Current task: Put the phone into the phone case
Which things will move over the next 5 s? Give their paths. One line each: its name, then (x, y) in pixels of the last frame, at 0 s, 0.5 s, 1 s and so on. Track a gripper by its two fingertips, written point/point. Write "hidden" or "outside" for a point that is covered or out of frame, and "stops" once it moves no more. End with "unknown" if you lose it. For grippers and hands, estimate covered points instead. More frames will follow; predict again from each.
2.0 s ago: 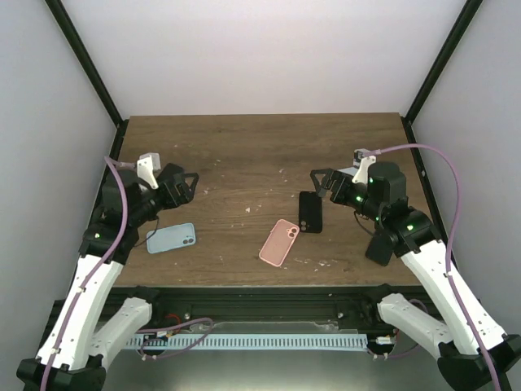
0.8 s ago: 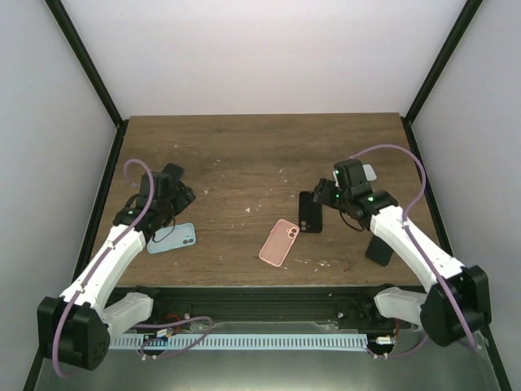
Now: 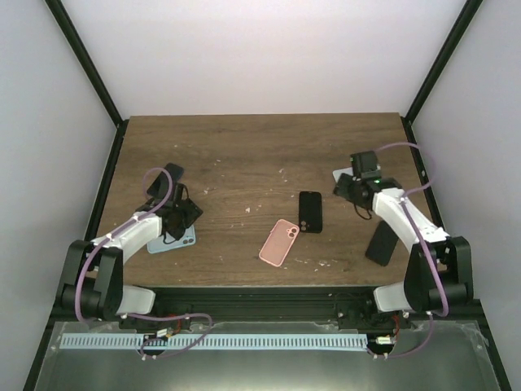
black phone: (383, 243) (382, 242) (381, 241) (372, 231) (367, 226) (367, 226) (366, 224) (366, 223) (366, 223) (362, 220) (341, 206)
robot's left gripper: (184, 227)/(198, 211) (185, 227)/(201, 211) (181, 219)/(198, 204) (180, 207)/(198, 195) (204, 208)/(222, 201) (215, 210)/(232, 205) (211, 211)/(229, 204) (202, 211)/(222, 203) (219, 213)/(235, 207) (285, 233)/(299, 233) (275, 230)/(289, 228)
robot's right gripper: (340, 187)/(359, 196) (391, 208)/(411, 232) (380, 226)/(398, 250) (352, 211)/(374, 229) (362, 212)/(381, 231) (362, 217)/(380, 236) (361, 215)/(380, 235) (360, 212)/(380, 234) (359, 215)/(377, 236) (359, 215)/(375, 231) (332, 198)/(352, 208)

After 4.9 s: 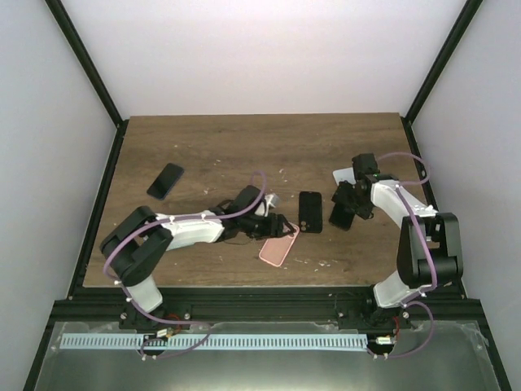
black phone: (345, 207) (318, 200) (311, 199) (309, 204) (310, 208) (312, 210) (313, 211) (313, 211) (311, 211) (304, 213) (304, 213)
robot's left gripper: (279, 232)/(293, 230) (267, 219)/(281, 216) (265, 219)/(280, 216) (265, 219)/(280, 216) (266, 219)/(280, 216) (266, 219)/(280, 216) (273, 214)/(286, 210) (283, 207)/(293, 205) (287, 205)/(296, 203) (290, 196)/(298, 194) (292, 197)/(295, 196)
robot's right gripper: (336, 200)/(356, 211) (305, 194)/(324, 198) (300, 196)/(320, 200) (298, 199)/(317, 203) (300, 204)/(320, 208) (302, 204)/(322, 209) (302, 203)/(326, 211) (314, 200)/(332, 206) (311, 202)/(323, 206) (306, 205)/(315, 208) (307, 206)/(315, 208)

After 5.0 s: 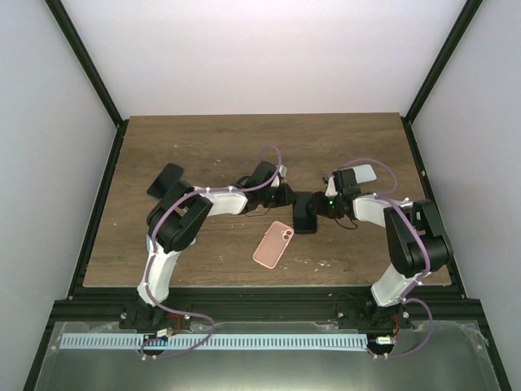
black phone: (304, 213) (304, 213) (304, 213) (303, 213) (301, 213) (298, 213) (295, 207) (292, 198) (287, 189) (279, 194) (277, 195)
black phone case: (304, 213) (304, 213) (304, 213) (303, 213) (301, 214) (298, 214) (295, 208) (292, 199) (287, 190) (279, 194) (277, 195)
robot's left gripper: (292, 197)/(295, 196) (293, 197)/(297, 196) (294, 199)/(300, 198) (289, 208)/(294, 208) (288, 209)/(289, 209) (286, 211)/(288, 211) (286, 212)/(290, 212) (269, 182)/(279, 178) (262, 183)/(268, 181) (265, 179)/(266, 178) (265, 181)/(265, 180)
robot's right gripper: (307, 206)/(315, 208) (308, 206)/(315, 208) (308, 208)/(316, 211) (307, 209)/(315, 212) (304, 210)/(310, 214) (300, 209)/(305, 213) (302, 212)/(304, 213) (300, 201)/(301, 202) (296, 189)/(296, 189) (288, 192)/(288, 193) (286, 193)/(285, 194)

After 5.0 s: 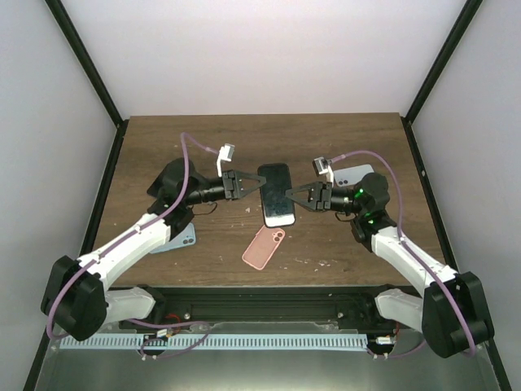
black phone: (277, 195) (280, 180) (281, 176) (279, 185) (280, 192) (280, 197) (280, 203) (279, 210) (279, 212) stops
black phone case: (277, 195) (280, 180) (281, 176) (279, 185) (280, 192) (280, 197) (280, 203) (279, 210) (279, 212) stops
robot's left gripper: (265, 180)/(265, 180) (265, 189)/(266, 186) (266, 195)/(266, 194) (264, 197)/(266, 194) (269, 190)/(269, 190) (268, 196)/(269, 196) (268, 199)/(268, 200) (267, 198)/(268, 199) stops
robot's right gripper: (286, 193)/(285, 194) (289, 180)/(289, 181) (291, 175)/(290, 176) (288, 184)/(288, 185) (289, 192)/(289, 192) (291, 185)/(291, 186) (290, 179)/(290, 179) (289, 183)/(289, 183) (288, 190)/(288, 190) (287, 189)/(288, 189) (286, 183)/(286, 183)

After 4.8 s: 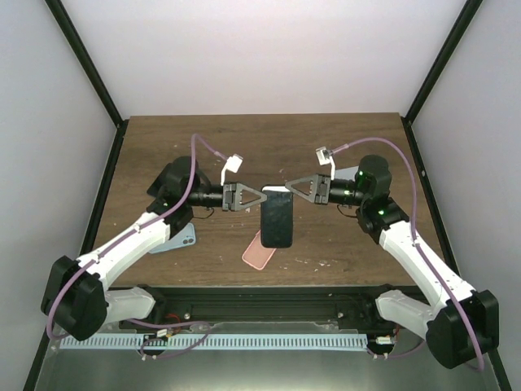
black phone: (277, 217) (277, 214) (279, 209) (279, 202) (280, 194) (282, 186) (284, 190) (285, 197) (286, 204) (281, 210) (278, 217)
black phone case: (277, 217) (277, 214) (279, 209) (279, 202) (280, 194) (282, 186) (284, 190) (285, 197) (286, 204) (281, 210) (278, 217)
robot's left gripper: (266, 197)/(266, 197) (266, 194)/(266, 194) (267, 191)/(267, 191) (268, 188)/(269, 187) (263, 205)/(266, 202) (265, 205)/(267, 201) (266, 205)/(266, 204) (260, 207)/(266, 202) (249, 205)/(260, 202) (259, 192)/(265, 192) (263, 191)/(263, 191)
robot's right gripper: (286, 185)/(286, 185) (286, 183)/(287, 183) (285, 195)/(289, 195) (286, 198)/(286, 198) (289, 181)/(290, 182) (290, 178)/(291, 179) (291, 179)/(291, 180) (292, 184)/(293, 185) (291, 197)/(292, 197) (284, 208)/(285, 208) (283, 209)/(283, 209)

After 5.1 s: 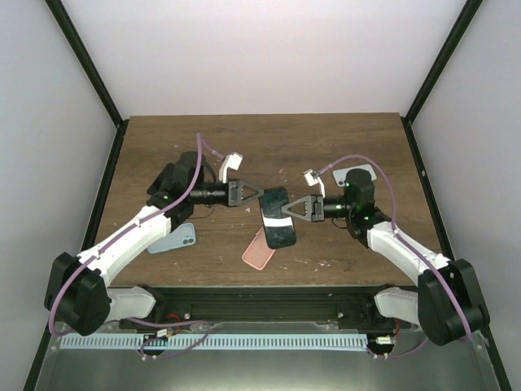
black phone: (277, 218) (274, 213) (287, 204) (295, 204) (297, 207) stops
black phone case: (277, 218) (274, 213) (287, 204) (295, 204) stops
pale blue phone: (354, 175) (354, 175) (354, 175) (354, 175) (354, 175) (354, 175) (354, 175) (354, 175) (354, 175) (355, 176) (359, 185)
robot's left gripper: (262, 191)/(262, 192) (248, 189)/(259, 191) (232, 196)/(253, 198) (231, 211)/(253, 212) (235, 224)/(255, 222) (237, 228)/(256, 225) (238, 229)/(256, 226) (239, 233)/(257, 229) (240, 243)/(257, 238) (247, 247)/(264, 242) (250, 242)/(266, 238)
robot's right gripper: (282, 209)/(282, 209) (279, 205)/(280, 205) (291, 196)/(292, 196) (298, 196)/(302, 198) (302, 195)/(313, 201) (328, 169)/(349, 186) (350, 167)/(365, 188) (355, 169)/(366, 191) (356, 167)/(365, 189) (356, 167)/(364, 187) (359, 173)/(367, 191)

